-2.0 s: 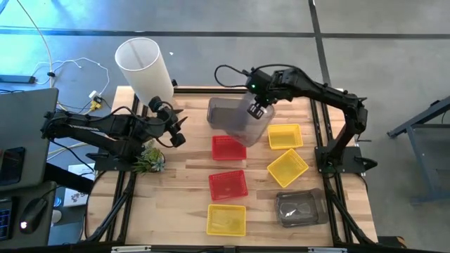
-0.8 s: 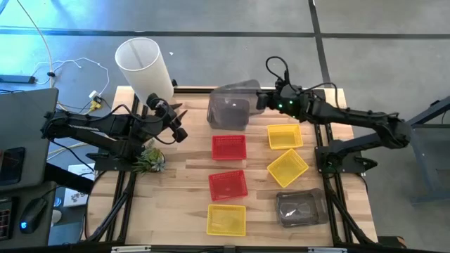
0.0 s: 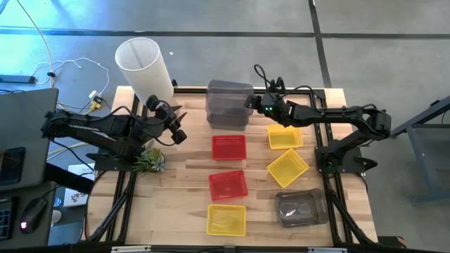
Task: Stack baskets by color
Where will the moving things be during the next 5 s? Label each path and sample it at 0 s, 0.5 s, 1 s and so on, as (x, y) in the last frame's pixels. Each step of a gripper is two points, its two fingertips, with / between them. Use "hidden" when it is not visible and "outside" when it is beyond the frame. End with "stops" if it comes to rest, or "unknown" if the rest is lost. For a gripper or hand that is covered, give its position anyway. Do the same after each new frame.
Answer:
robot's left gripper: (182, 107)/(186, 112) (183, 110)/(187, 115) (182, 110)/(186, 115) (181, 109)/(185, 114) (180, 108)/(184, 114) (180, 108)/(184, 114) (180, 109)/(184, 114) (179, 110)/(183, 115) (180, 113)/(184, 119) (184, 121)/(187, 126) (183, 118)/(186, 124)
robot's right gripper: (249, 98)/(249, 98) (252, 101)/(252, 101) (251, 104)/(251, 104) (251, 103)/(251, 103) (252, 102)/(252, 102) (252, 101)/(253, 102) (246, 95)/(249, 96) (255, 93)/(259, 91) (271, 111)/(273, 107) (285, 127)/(287, 122) (283, 130)/(284, 124)

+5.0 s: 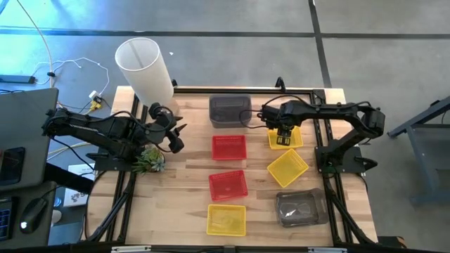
yellow basket: (285, 136) (285, 136) (284, 136) (284, 130) (286, 129) (288, 143) (289, 156) (290, 164) (289, 169) (288, 173) (286, 173)
robot's right gripper: (283, 130)/(284, 124) (282, 129)/(283, 123) (286, 129)/(286, 128) (287, 120)/(287, 120) (290, 114)/(290, 114) (291, 130)/(291, 130) (288, 147)/(288, 147) (288, 154)/(288, 154) (287, 157)/(287, 157) (285, 161)/(285, 161) (284, 164)/(284, 164)

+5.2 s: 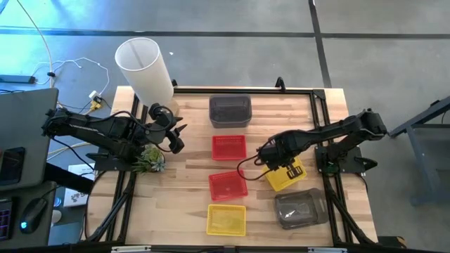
robot's left gripper: (183, 119)/(186, 124) (183, 119)/(186, 124) (185, 124)/(188, 129) (196, 141)/(198, 146) (204, 154)/(205, 160) (212, 161)/(213, 167) (218, 167)/(218, 172) (219, 169)/(219, 175) (218, 170)/(219, 176) (218, 173)/(218, 174) (219, 172)/(219, 172)
robot's right gripper: (282, 160)/(282, 160) (283, 157)/(281, 152) (272, 155)/(271, 150) (262, 139)/(262, 134) (260, 139)/(261, 134) (257, 139)/(258, 134) stops

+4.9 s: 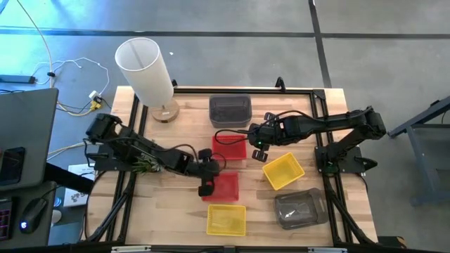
red basket: (220, 187) (222, 167) (225, 146) (226, 140) (227, 139) (229, 141) (229, 143) (229, 144) stops
robot's left gripper: (218, 174)/(218, 174) (219, 152)/(219, 152) (222, 132)/(222, 132) (222, 127)/(222, 127) (225, 126)/(225, 126) (226, 132)/(226, 132) (226, 133)/(226, 133) (226, 135)/(226, 135) (226, 132)/(226, 137) (222, 131)/(221, 137) (206, 133)/(206, 139)
robot's right gripper: (255, 140)/(256, 135) (255, 134)/(257, 129) (265, 116)/(267, 113) (277, 113)/(280, 110) (277, 115)/(280, 112) (277, 118)/(280, 115) (277, 119)/(280, 116) (277, 119)/(280, 116) (277, 121)/(279, 118) (272, 132)/(274, 129) (258, 153)/(259, 150)

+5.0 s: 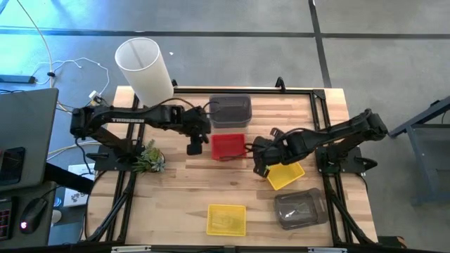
yellow basket: (226, 220) (226, 220) (226, 220) (226, 220) (226, 220) (229, 218) (236, 214) (245, 195) (257, 181) (271, 175) (285, 170)
robot's left gripper: (206, 133)/(206, 139) (199, 145)/(199, 151) (196, 159)/(197, 165) (195, 162)/(196, 169) stops
robot's right gripper: (258, 153)/(259, 150) (248, 168)/(248, 164) (239, 185)/(239, 177) (237, 206)/(235, 197) (238, 210)/(236, 202) (239, 206)/(239, 202) (243, 200)/(243, 200) (250, 183)/(250, 183) (268, 159)/(268, 159) (287, 151)/(287, 151) (292, 152)/(292, 152)

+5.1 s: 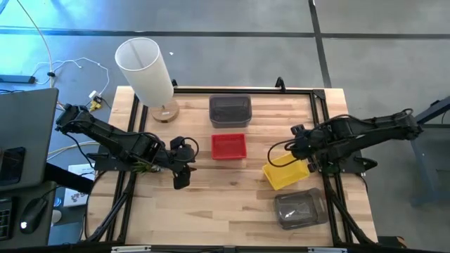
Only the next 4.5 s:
yellow basket: (283, 171) (284, 174) (285, 176) (279, 166) (278, 163) stops
yellow basket: (283, 171) (284, 174) (285, 177) (279, 167) (278, 164) stops
yellow basket: (288, 169) (287, 172) (285, 175) (279, 164) stops
robot's right gripper: (292, 154)/(292, 154) (290, 156)/(290, 156) (289, 160)/(289, 160) (287, 151)/(287, 151) (287, 149)/(287, 147) (289, 152)/(289, 146) (293, 169)/(294, 163) (297, 180)/(297, 175) (299, 187)/(299, 181) (298, 191)/(299, 185)

